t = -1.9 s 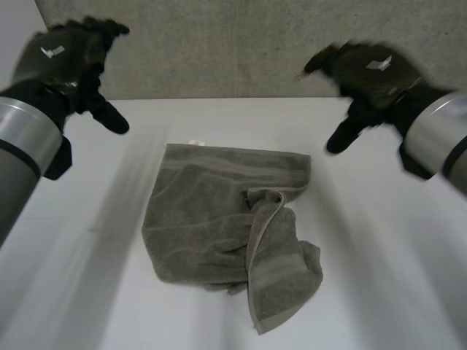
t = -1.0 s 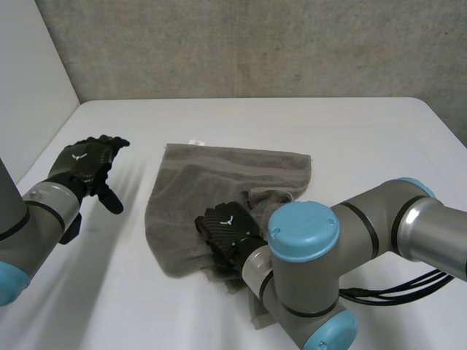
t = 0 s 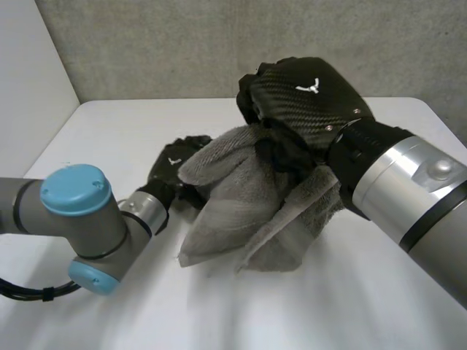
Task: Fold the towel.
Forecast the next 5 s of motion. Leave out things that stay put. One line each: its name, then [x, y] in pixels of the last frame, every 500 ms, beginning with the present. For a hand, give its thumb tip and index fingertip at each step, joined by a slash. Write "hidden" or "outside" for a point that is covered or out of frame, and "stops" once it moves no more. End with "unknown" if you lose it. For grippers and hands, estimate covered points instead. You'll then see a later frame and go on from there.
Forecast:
gray towel: [259, 201] [257, 176] [256, 168] [256, 184] [257, 200] [257, 211] [252, 204] [212, 195] [236, 64] [237, 123] [233, 187]
left robot hand: [204, 207]/[215, 146] [173, 182]/[183, 149] [155, 175]/[165, 158] [159, 194]/[168, 177] [163, 213]/[172, 195] [165, 224]/[174, 206] [155, 214]/[163, 195] [107, 182]/[120, 162] [95, 64]/[106, 39] [114, 150]/[130, 112] [131, 236]/[160, 177]
right robot hand: [267, 155]/[252, 128] [307, 136]/[300, 115] [336, 140]/[333, 119] [348, 177]/[344, 151] [360, 215]/[354, 182] [366, 244]/[358, 209] [376, 217]/[366, 201] [377, 154]/[366, 140] [376, 34]/[367, 23] [367, 126]/[358, 112] [362, 217]/[352, 201]

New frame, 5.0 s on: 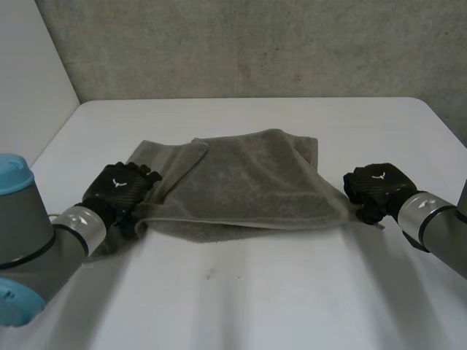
gray towel: [233, 187] [235, 195] [236, 195] [238, 195] [239, 195] [252, 199] [261, 221] [259, 185] [258, 107] [261, 182] [264, 205]
left robot hand: [131, 236]/[160, 177] [109, 281]/[127, 222] [120, 261]/[134, 230] [118, 253]/[131, 226] [116, 244]/[128, 222] [87, 245]/[104, 222] [93, 246]/[109, 225] [108, 173]/[121, 156] [111, 110]/[121, 89] [107, 219]/[122, 197] [114, 216]/[128, 196]
right robot hand: [362, 217]/[352, 201] [388, 202]/[381, 187] [385, 209]/[377, 193] [385, 211]/[377, 195] [385, 213]/[377, 197] [434, 213]/[418, 194] [446, 218]/[432, 202] [416, 149]/[405, 133] [403, 96]/[394, 76] [421, 201]/[405, 182] [415, 196]/[401, 181]

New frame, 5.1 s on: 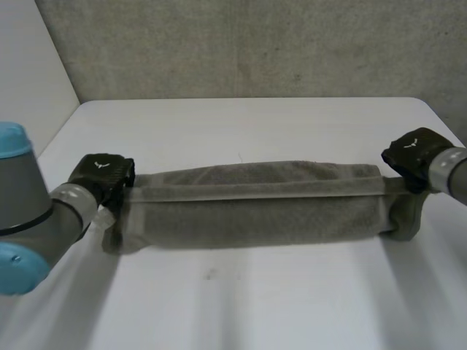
gray towel: [264, 205] [258, 196] [257, 195] [257, 196] [270, 198] [302, 202] [305, 204] [288, 205] [271, 205] [256, 206] [243, 206]
left robot hand: [115, 208]/[129, 188] [131, 177]/[142, 143] [134, 180]/[147, 118] [136, 201]/[149, 133] [142, 209]/[151, 140] [142, 210]/[151, 140] [157, 213]/[167, 145] [181, 219]/[193, 152] [205, 225]/[219, 160] [217, 214]/[231, 150] [221, 191]/[234, 130]
right robot hand: [412, 188]/[399, 174] [390, 154]/[380, 122] [400, 162]/[388, 107] [402, 214]/[390, 170] [399, 202]/[392, 175] [409, 150]/[399, 130] [396, 141]/[385, 124] [367, 161]/[355, 142] [338, 180]/[326, 161] [310, 191]/[298, 155] [284, 195]/[270, 133]

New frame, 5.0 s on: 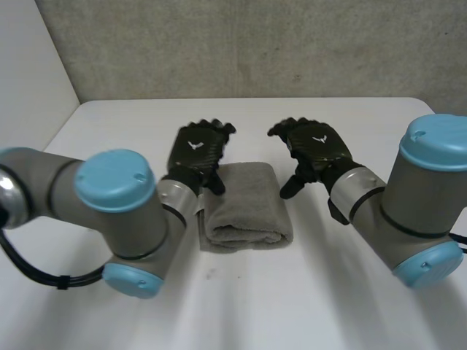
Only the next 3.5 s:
gray towel: [243, 206] [243, 206] [243, 206] [246, 206] [254, 205] [352, 179] hidden hidden
left robot hand: [221, 191]/[234, 130] [207, 198]/[217, 128] [162, 142]/[169, 52] [126, 124]/[128, 22] [124, 122]/[124, 17] [119, 119]/[117, 12] stops
right robot hand: [284, 195]/[270, 133] [296, 180]/[284, 118] [351, 114]/[345, 38] [379, 126]/[376, 51] [382, 118]/[380, 37] [383, 112]/[382, 28] [384, 109]/[384, 23] [385, 108]/[385, 21]
human hand: outside outside outside [329, 172]/[326, 174] [315, 164]/[314, 160] [396, 135]/[398, 126] outside outside

